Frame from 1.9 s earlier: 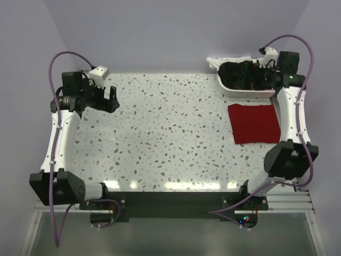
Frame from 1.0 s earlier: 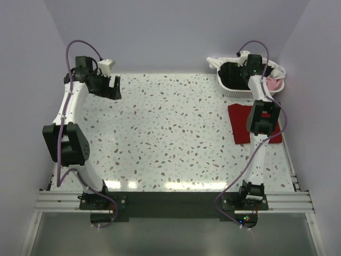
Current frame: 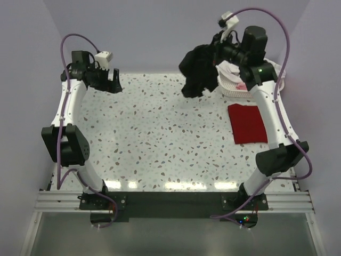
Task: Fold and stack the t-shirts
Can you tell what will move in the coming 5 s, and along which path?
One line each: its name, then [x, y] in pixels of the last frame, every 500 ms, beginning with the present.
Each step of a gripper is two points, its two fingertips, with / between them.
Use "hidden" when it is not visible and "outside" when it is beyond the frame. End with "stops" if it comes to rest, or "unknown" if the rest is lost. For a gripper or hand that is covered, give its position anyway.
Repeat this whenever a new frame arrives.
black t-shirt: [200, 69] [190, 103] [186, 117] [186, 117] [186, 117] [186, 118] [186, 118] [186, 118] [175, 122] [174, 127] [178, 127]
robot's left gripper: [107, 86]/[122, 90] [114, 94]/[127, 100] [143, 116]/[151, 123] [151, 126]/[158, 133] [150, 129]/[155, 133] [141, 124]/[141, 124] [131, 121]/[136, 124] [138, 133]/[141, 135] [118, 125]/[118, 125] [111, 119]/[111, 119] [113, 121]/[113, 121]
robot's right gripper: [203, 50]/[203, 50] [229, 91]/[243, 93] [204, 128]/[214, 122] [204, 131]/[212, 126] [202, 136]/[211, 131] [211, 129]/[211, 129] [219, 108]/[219, 108] [221, 106]/[221, 106] [229, 101]/[229, 101] [228, 98]/[229, 98] [213, 115]/[218, 110]

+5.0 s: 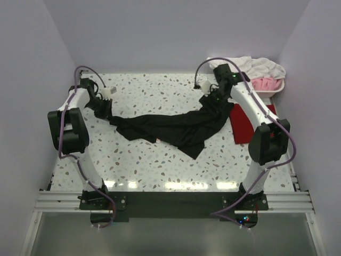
black t-shirt: [178, 127] [177, 127] [176, 126] [170, 121] [162, 78] [156, 55] [152, 70] [150, 77] [155, 70] [156, 93] [158, 129]
robot's left gripper: [114, 121]/[114, 121] [114, 124]/[114, 124] [115, 127]/[115, 127] [108, 110]/[108, 110] [95, 39]/[95, 39] [65, 15]/[65, 15] [49, 20]/[49, 20] [61, 24]/[61, 24] [55, 40]/[55, 40] [34, 36]/[34, 36] [90, 77]/[90, 77]
robot's right gripper: [209, 118]/[214, 112] [186, 149]/[189, 139] [186, 141]/[186, 141] [203, 103]/[203, 103] [207, 49]/[207, 49] [221, 27]/[221, 27] [222, 36]/[222, 36] [209, 35]/[209, 35] [223, 49]/[223, 49] [237, 45]/[237, 45] [202, 84]/[202, 84]

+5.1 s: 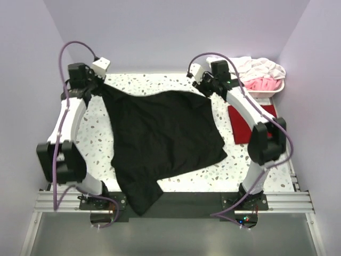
black t-shirt: [158, 139] [149, 139] [149, 139] [154, 141] [154, 141] [154, 141] stops
robot's left gripper: [101, 85]/[101, 85] [98, 86]/[110, 88] [107, 113]/[116, 115] [107, 124]/[114, 126] [107, 125]/[114, 127] [106, 125]/[114, 127] [106, 125]/[113, 126] [107, 123]/[109, 123] [115, 85]/[119, 86] [133, 95]/[135, 95] [138, 92]/[140, 93]
robot's right gripper: [200, 91]/[202, 86] [202, 91]/[208, 84] [202, 121]/[204, 118] [212, 144]/[214, 142] [197, 111]/[200, 108] [193, 119]/[197, 115] [201, 114]/[201, 113] [210, 97]/[210, 97] [208, 100]/[214, 94] [210, 101]/[215, 97] [211, 106]/[216, 101]

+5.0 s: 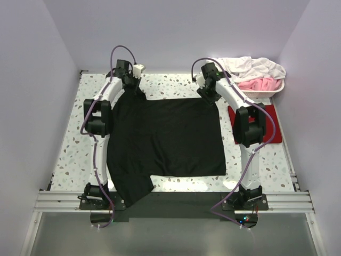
black t-shirt: [157, 140] [156, 140] [156, 140] [158, 129] [156, 123] [156, 123] [154, 118] stops
robot's left gripper: [137, 93]/[139, 93] [143, 85]/[147, 87] [117, 107]/[121, 108] [113, 103]/[116, 104] [110, 102]/[115, 104] [111, 131]/[115, 133] [110, 120]/[116, 122] [110, 126]/[116, 131] [113, 140]/[118, 147] [116, 147]/[120, 156] [117, 153]/[119, 160]
robot's right gripper: [211, 105]/[216, 101] [209, 109]/[214, 105] [208, 119]/[212, 115] [209, 112]/[214, 108] [207, 114]/[213, 107] [214, 137]/[217, 132] [212, 137]/[216, 131] [213, 149]/[215, 143] [214, 150]/[215, 144] stops

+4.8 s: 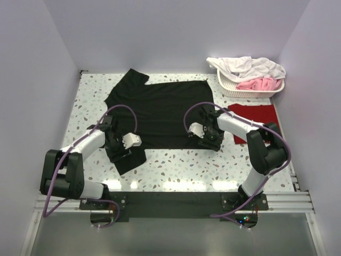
black t-shirt: [154, 117] [155, 119] [155, 120] [157, 114] [158, 111] stops
robot's left gripper: [116, 153]/[119, 162] [118, 156]/[118, 157] [117, 159]/[117, 159] [115, 138]/[115, 138] [116, 127]/[116, 127] [115, 126]/[115, 126] [115, 123]/[115, 123] [117, 120]/[117, 120] [113, 117]/[115, 120] [110, 126]/[114, 129] [130, 130]/[135, 135]
robot's right gripper: [216, 151]/[218, 144] [217, 151]/[218, 148] [219, 146]/[219, 146] [220, 135]/[220, 135] [218, 129]/[218, 129] [217, 126]/[217, 126] [216, 124]/[216, 124] [217, 126]/[217, 126] [217, 126]/[219, 121] [217, 126]/[218, 124] [216, 134]/[217, 132]

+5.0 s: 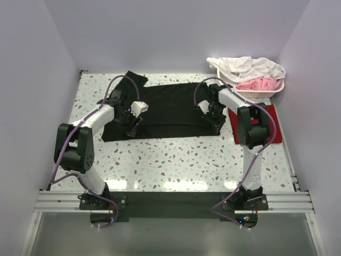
robot's left gripper: [130, 130]/[135, 135] [134, 131]/[138, 135] [138, 121]/[138, 121] [137, 110]/[141, 113] [123, 122]/[129, 126] [122, 131]/[126, 134] [124, 121]/[125, 122] [124, 119]/[128, 123] [125, 124]/[127, 126] [126, 125]/[126, 125] [125, 103]/[126, 103]

